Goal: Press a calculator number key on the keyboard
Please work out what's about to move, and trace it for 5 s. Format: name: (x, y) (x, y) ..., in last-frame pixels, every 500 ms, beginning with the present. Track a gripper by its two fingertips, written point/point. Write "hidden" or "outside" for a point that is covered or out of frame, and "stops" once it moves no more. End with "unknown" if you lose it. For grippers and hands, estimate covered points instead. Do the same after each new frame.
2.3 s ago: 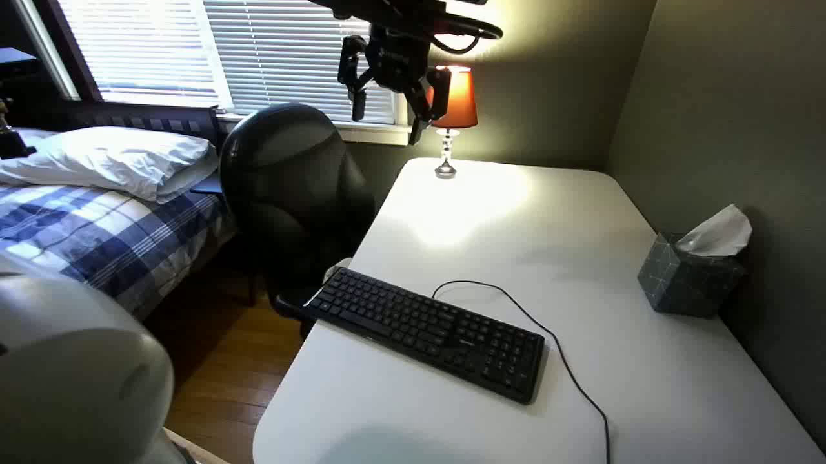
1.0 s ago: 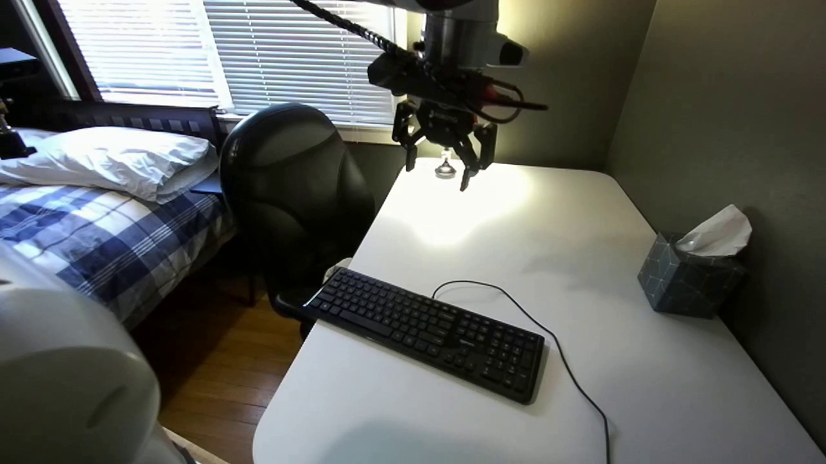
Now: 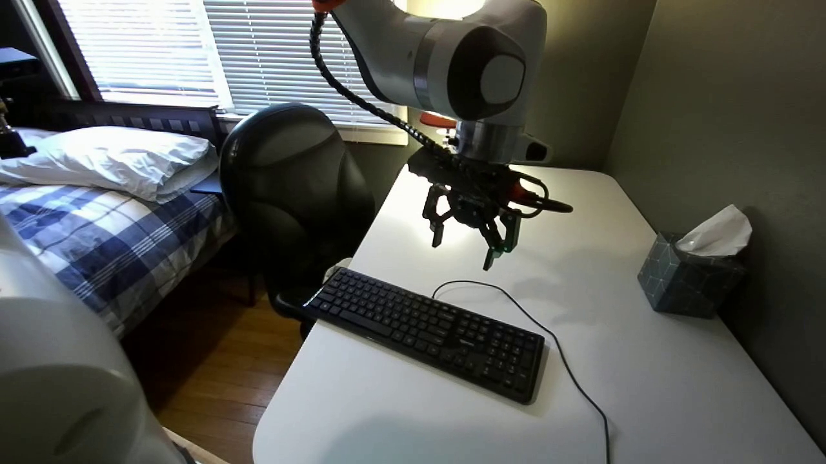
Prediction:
gripper: (486, 267)/(439, 247) (503, 295)/(453, 276) (510, 316)/(462, 298) (499, 332)/(481, 324) (498, 339)/(497, 339) (506, 350)/(505, 350) (504, 350)/(503, 350) (497, 351)/(497, 351) (501, 351)/(501, 351) (504, 353)/(503, 353) (504, 357)/(503, 357)

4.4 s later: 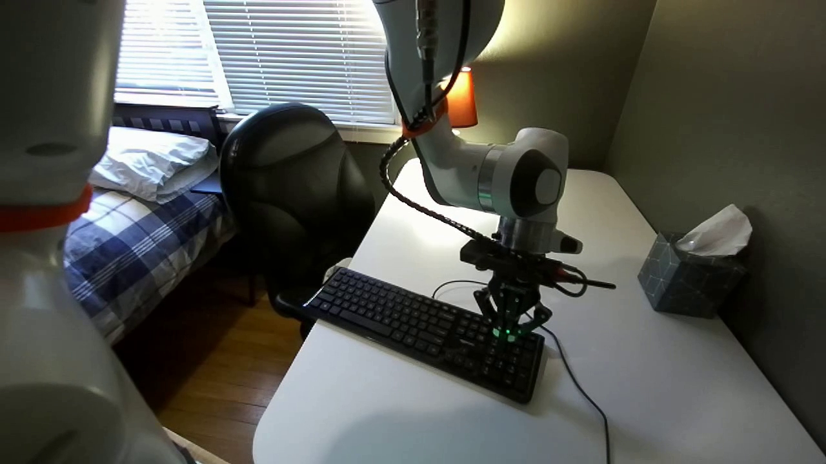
gripper: (503, 353)/(503, 353) (504, 356)/(504, 356) (504, 359)/(504, 359) (505, 359)/(504, 359) (505, 359)/(505, 359) (506, 359)/(505, 359) (510, 357)/(509, 356) (517, 354)/(503, 349) (533, 349)/(491, 333) (543, 337)/(493, 317) (544, 325)/(492, 305)

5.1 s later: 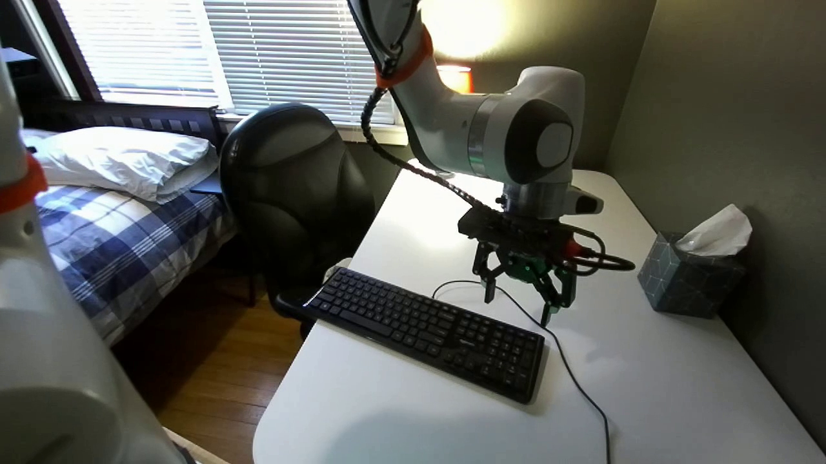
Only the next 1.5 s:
gripper: (544, 324)/(492, 303) (541, 315)/(488, 295) (540, 310)/(486, 289) (539, 304)/(485, 283)

